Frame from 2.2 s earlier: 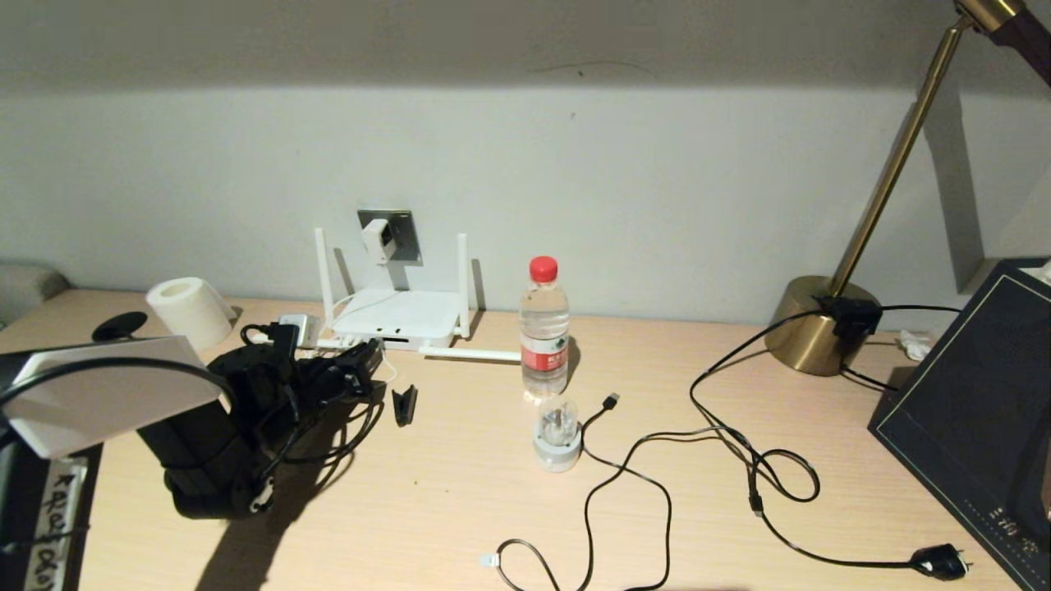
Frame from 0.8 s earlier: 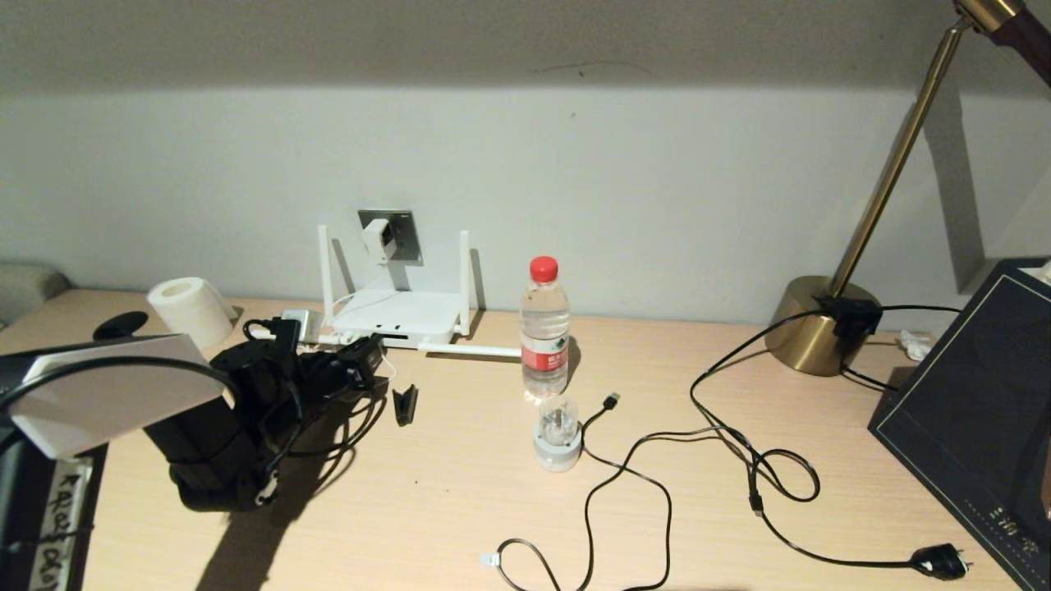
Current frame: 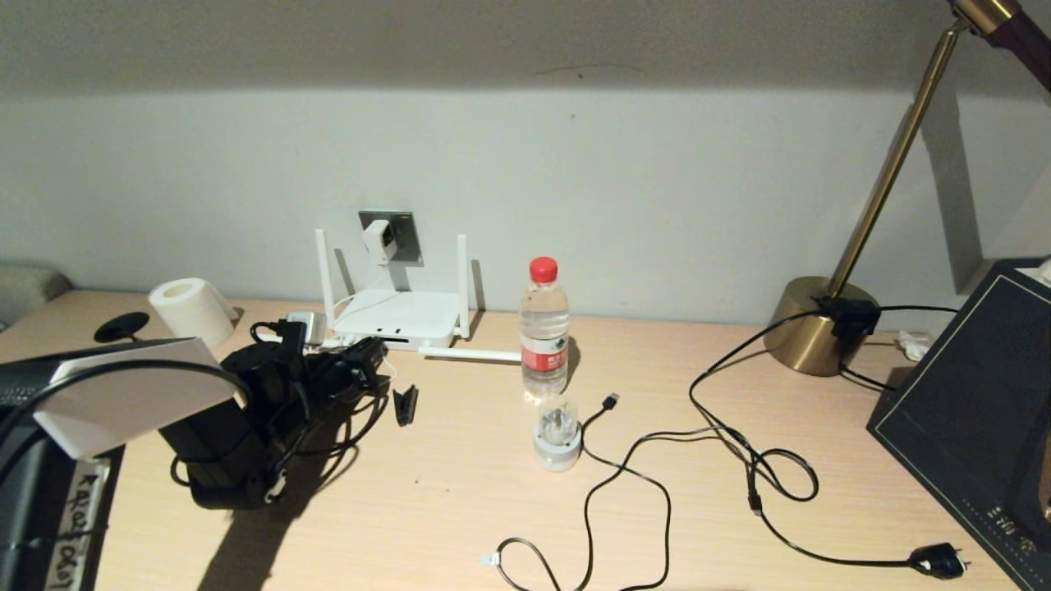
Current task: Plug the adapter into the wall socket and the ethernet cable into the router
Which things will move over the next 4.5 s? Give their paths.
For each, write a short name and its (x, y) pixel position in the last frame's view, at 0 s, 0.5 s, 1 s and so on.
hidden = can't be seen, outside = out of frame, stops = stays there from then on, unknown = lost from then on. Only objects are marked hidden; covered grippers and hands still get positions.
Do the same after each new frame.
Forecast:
black ethernet cable: (223, 396) (223, 396) (222, 396) (213, 397) (204, 397) stops
robot's left gripper: (367, 355) (367, 357) (364, 358) (359, 364) (356, 356) (337, 328) (181, 384) outside outside outside

